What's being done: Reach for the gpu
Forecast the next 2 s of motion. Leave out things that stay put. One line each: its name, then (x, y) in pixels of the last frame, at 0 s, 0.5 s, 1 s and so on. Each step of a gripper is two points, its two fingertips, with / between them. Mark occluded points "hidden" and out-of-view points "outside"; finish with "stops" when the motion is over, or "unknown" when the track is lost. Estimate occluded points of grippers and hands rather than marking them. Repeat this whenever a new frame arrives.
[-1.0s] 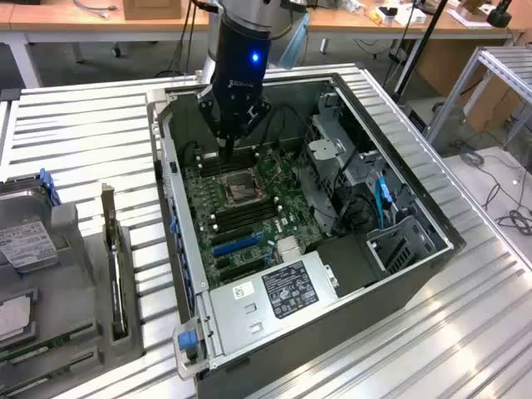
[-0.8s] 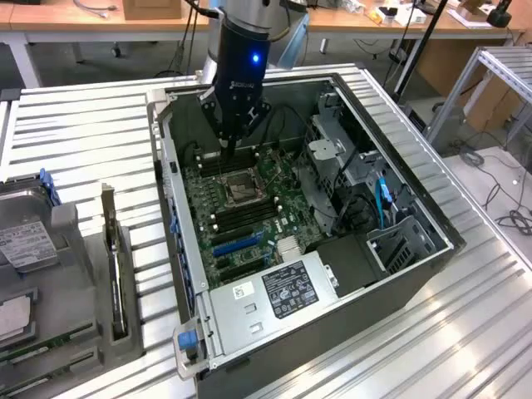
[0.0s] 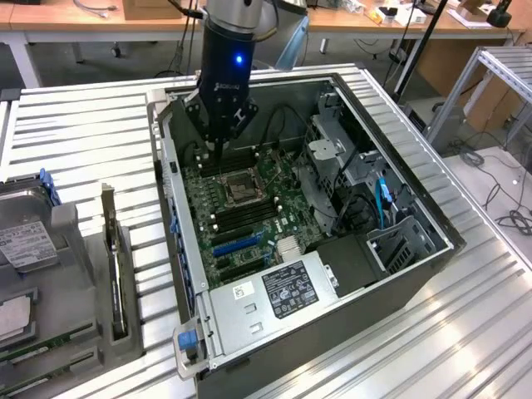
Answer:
black robot gripper: (214, 161)/(219, 161) (224, 160)/(229, 160) (225, 161)/(230, 161) (223, 162)/(228, 162) (219, 163)/(224, 163)

